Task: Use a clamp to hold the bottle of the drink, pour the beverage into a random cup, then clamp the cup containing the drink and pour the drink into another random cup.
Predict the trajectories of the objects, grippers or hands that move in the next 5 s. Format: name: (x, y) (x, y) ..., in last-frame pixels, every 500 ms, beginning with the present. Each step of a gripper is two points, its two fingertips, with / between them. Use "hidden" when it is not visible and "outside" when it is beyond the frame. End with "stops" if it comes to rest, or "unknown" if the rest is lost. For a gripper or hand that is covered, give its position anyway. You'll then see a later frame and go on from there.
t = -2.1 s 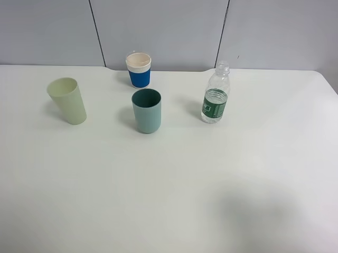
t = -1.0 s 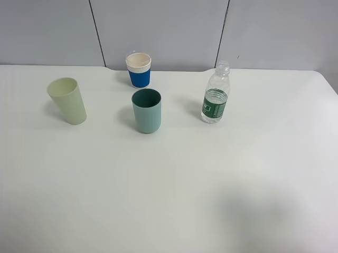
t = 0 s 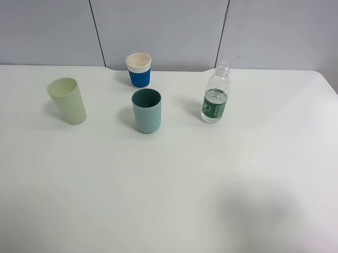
black robot gripper: outside outside outside outside outside outside (305, 93)/(306, 86) (258, 100)/(259, 94) (239, 113)/(239, 108) (228, 118)/(228, 114) (216, 123)/(216, 120)

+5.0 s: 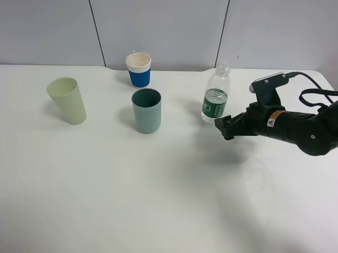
clear plastic bottle with green label: (216, 95) (216, 95) (216, 95) (216, 95) (220, 93) (220, 93) (210, 86) (199, 76) (188, 68) (179, 68) (177, 71)
black robot gripper: (215, 123)/(215, 120) (209, 116)/(225, 109) (203, 112)/(234, 98) (201, 105)/(231, 92) (206, 102)/(228, 94) (206, 102)/(228, 94) (197, 96)/(219, 88) (186, 88)/(208, 80) (177, 82)/(198, 73) (172, 82)/(190, 69) (172, 84)/(187, 67)

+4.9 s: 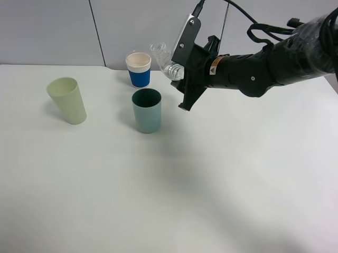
clear plastic bottle with green label: (177, 71) (177, 71) (172, 72) (170, 73) (172, 72) (171, 70) (171, 69) (171, 67) (174, 66) stops
black robot gripper: (172, 84)/(187, 67) (173, 83)/(187, 67) (167, 84)/(183, 68) (165, 87)/(180, 70) (168, 86)/(184, 70) (169, 86)/(184, 69) (170, 84)/(181, 63) (172, 82)/(179, 58) (178, 80)/(180, 54) (180, 79)/(179, 53) (183, 78)/(179, 51)

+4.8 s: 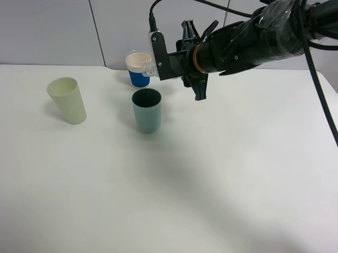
black robot gripper: (183, 78)/(179, 52) (184, 78)/(179, 51) (188, 75)/(180, 50) (188, 75)/(179, 50) (189, 74)/(179, 50) (189, 73)/(178, 49) (189, 73)/(178, 49) (190, 72)/(178, 49) (191, 71)/(178, 48) stops

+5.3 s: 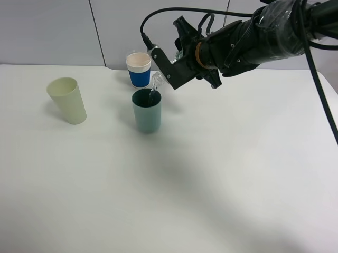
clear plastic bottle with green label: (180, 62) (180, 62) (180, 62) (180, 62) (181, 62) (181, 62) (179, 60) (177, 58) (178, 55) (181, 52) (183, 55)
black robot gripper: (193, 70)/(178, 47) (193, 70)/(178, 47) (194, 69)/(178, 47) (194, 69)/(178, 47) (195, 68)/(178, 47) (195, 68)/(178, 47) (189, 69)/(180, 47) (183, 71)/(181, 47) (176, 68)/(186, 47) (171, 61)/(192, 48) (172, 64)/(196, 54)

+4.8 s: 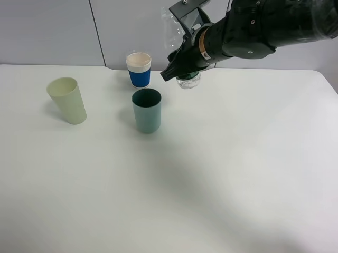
clear plastic bottle with green label: (181, 52) (188, 60) (210, 62) (211, 73) (208, 83) (207, 92) (206, 98) stops
black robot gripper: (169, 58)/(193, 49) (176, 74)/(199, 63) (195, 77)/(221, 68) (195, 84)/(220, 76) (193, 93)/(217, 85) (193, 101)/(217, 94) (193, 102)/(218, 94) (193, 91)/(222, 81) (196, 77)/(229, 64) (224, 57)/(260, 41) (287, 37)/(315, 30)

